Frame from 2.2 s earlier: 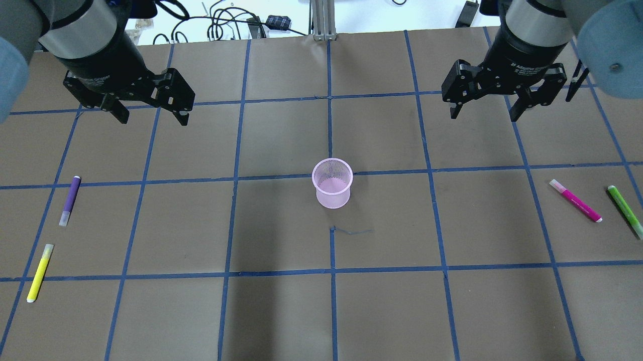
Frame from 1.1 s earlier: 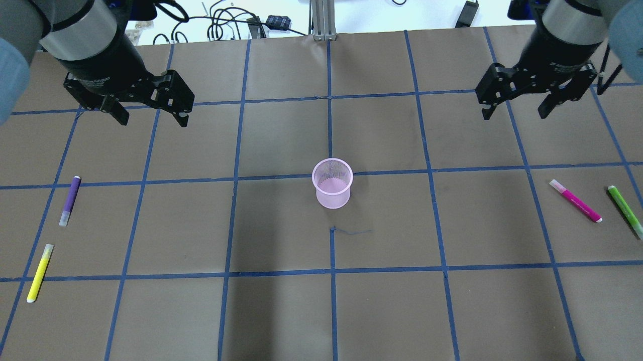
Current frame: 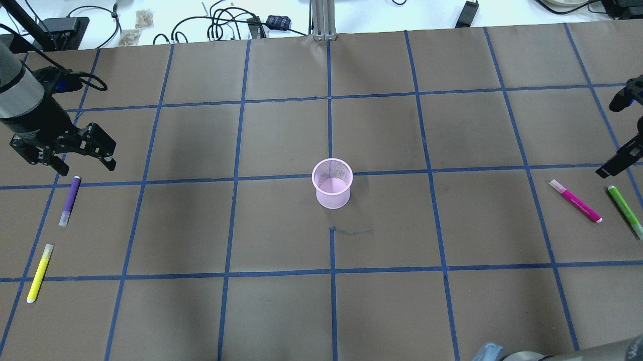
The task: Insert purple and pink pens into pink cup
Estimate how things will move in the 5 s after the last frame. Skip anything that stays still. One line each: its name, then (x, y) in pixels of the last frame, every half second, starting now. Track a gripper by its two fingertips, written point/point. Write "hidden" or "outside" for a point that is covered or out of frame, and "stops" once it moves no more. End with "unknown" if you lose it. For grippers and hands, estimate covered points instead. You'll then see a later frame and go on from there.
pink pen: (576, 201) (576, 201) (576, 201) (576, 201) (581, 200) (594, 188) (580, 147) (509, 113) (430, 116) (378, 146) (355, 169)
robot's left gripper: (71, 172)/(115, 167) (56, 184)/(96, 177) (44, 184)/(80, 184) (46, 184)/(78, 188) (60, 185)/(89, 189) (65, 189)/(89, 191) (71, 189)/(82, 190) (72, 187)/(78, 187) (72, 185)/(78, 185) (77, 181)/(84, 181) (78, 178)/(85, 178)
robot's right gripper: (602, 172)/(628, 150) (592, 207)/(614, 185) (586, 215)/(606, 195) (583, 217)/(599, 201) (595, 216)/(602, 209) (610, 214)/(614, 210) (607, 160)/(612, 156) (533, 119)/(537, 114) (450, 124)/(454, 117) (394, 146)/(396, 139) (375, 170)/(376, 163)

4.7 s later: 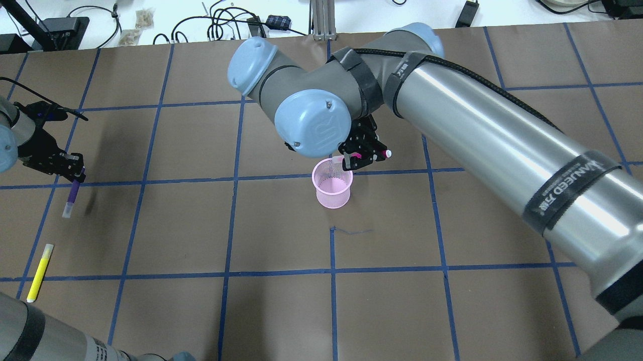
pink pen: (361, 159) (351, 175) (347, 179) (339, 178) stops
purple pen: (73, 193) (75, 191) (81, 183) (82, 173) (107, 154) (162, 131) (229, 111) (291, 115) (307, 122) (317, 131) (321, 139)
robot's left gripper: (77, 180)/(84, 180) (79, 178)/(85, 178) (85, 171)/(91, 171) (86, 160)/(92, 160) (100, 143)/(106, 143) (164, 116)/(171, 116) (227, 94)/(235, 94) (287, 97)/(295, 97) (296, 95)/(305, 94) (310, 117)/(318, 115) (315, 125)/(323, 123)
robot's right gripper: (383, 158)/(384, 151) (372, 175)/(372, 168) (368, 180)/(369, 173) (362, 184)/(363, 158) (387, 148)/(398, 108) (470, 102)/(509, 72) (462, 109)/(509, 98) (459, 116)/(508, 108) (467, 111)/(520, 104) (463, 107)/(517, 102) (456, 108)/(510, 108)

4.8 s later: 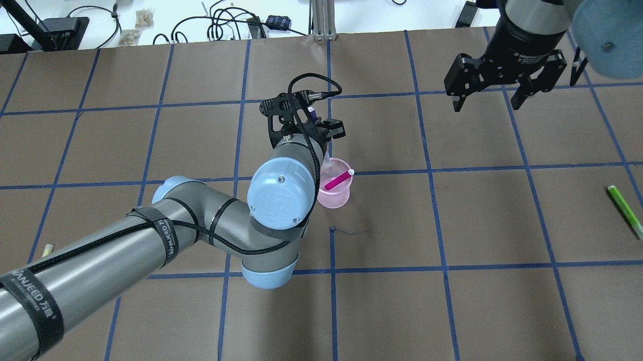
purple pen: (320, 137) (323, 143) (326, 147) (328, 149) (328, 152) (329, 154) hidden hidden hidden (331, 172) (331, 172)
robot's left gripper: (312, 123)/(320, 121) (319, 125)/(327, 123) (321, 125)/(329, 123) (323, 127)/(330, 125) (323, 130)/(331, 129) (324, 135)/(331, 133) (314, 138)/(339, 133) (307, 138)/(346, 131) (304, 134)/(343, 129) (278, 112)/(319, 108) (217, 111)/(260, 101)

